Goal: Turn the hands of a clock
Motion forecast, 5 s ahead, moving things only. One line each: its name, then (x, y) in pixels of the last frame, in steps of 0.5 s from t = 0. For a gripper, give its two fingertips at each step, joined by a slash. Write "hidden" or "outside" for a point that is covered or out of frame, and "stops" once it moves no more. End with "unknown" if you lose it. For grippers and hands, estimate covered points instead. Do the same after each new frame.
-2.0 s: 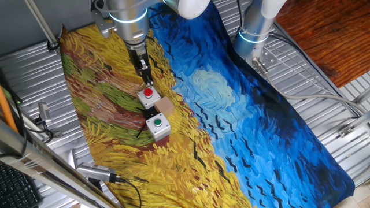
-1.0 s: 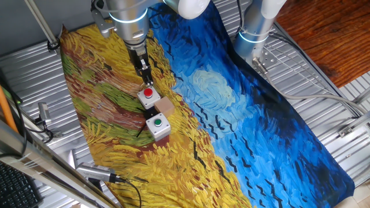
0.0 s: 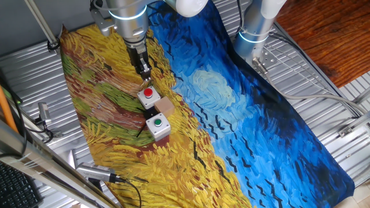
gripper: (145, 81)/(140, 73) (143, 77)/(142, 77) (142, 77)/(142, 77) (142, 77)/(142, 77) (142, 77)/(142, 77) (142, 77)/(142, 77) (142, 77)/(142, 77) (142, 77)/(142, 77) (143, 77)/(143, 77) (141, 77)/(141, 77) (123, 84)/(123, 84)

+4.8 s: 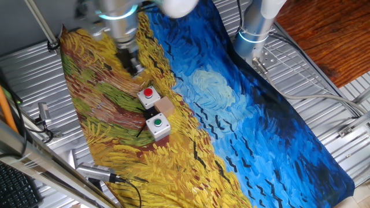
gripper: (130, 79)/(130, 79) (120, 87)/(120, 87) (120, 87)/(120, 87) (121, 92)/(121, 92) (123, 111)/(123, 111) (127, 121)/(127, 121) (128, 121)/(128, 121) (129, 125)/(129, 125) (135, 130)/(135, 130) (138, 138)/(138, 138) (139, 138)/(139, 138)

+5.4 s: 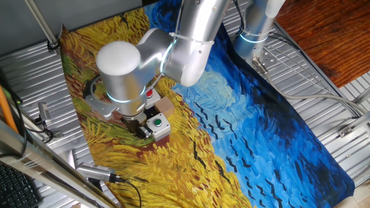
gripper: (140, 138)/(140, 138) (142, 145)/(142, 145) (142, 144)/(142, 144) (142, 143)/(142, 143) (142, 143)/(142, 143) (143, 141)/(143, 141) (143, 139)/(143, 139) (139, 130)/(139, 130) (137, 130)/(137, 130) (138, 135)/(138, 135) (140, 137)/(140, 137)

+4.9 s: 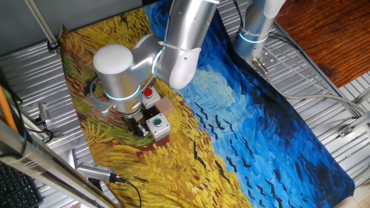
gripper: (140, 137)/(140, 137) (140, 138)/(140, 138) (139, 137)/(139, 137) (138, 137)/(138, 137) (136, 130)/(136, 130) (135, 131)/(135, 131) (136, 138)/(136, 138) (137, 138)/(137, 138) (135, 132)/(135, 132) (134, 130)/(134, 130) (134, 127)/(134, 127)

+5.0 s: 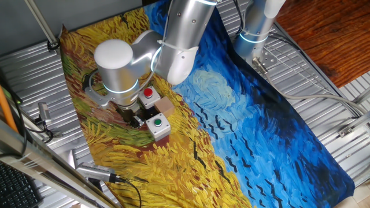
black clock hand: (139, 122) (138, 120) (138, 118) (138, 118) (138, 117) (138, 116) stops
gripper: (134, 127)/(134, 127) (133, 124)/(133, 124) (133, 122)/(133, 122) (133, 122)/(133, 122) (133, 122)/(133, 122) (132, 120)/(132, 120) (131, 117)/(131, 117) (130, 118)/(130, 118) (130, 123)/(130, 123) (130, 121)/(130, 121) (130, 118)/(130, 118)

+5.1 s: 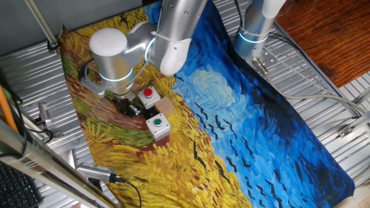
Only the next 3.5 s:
gripper: (129, 118)/(129, 118) (129, 117)/(129, 117) (127, 114)/(127, 114) (127, 113)/(127, 113) (126, 111)/(126, 111) (117, 95)/(117, 95) (113, 88)/(113, 88) (104, 85)/(104, 85)

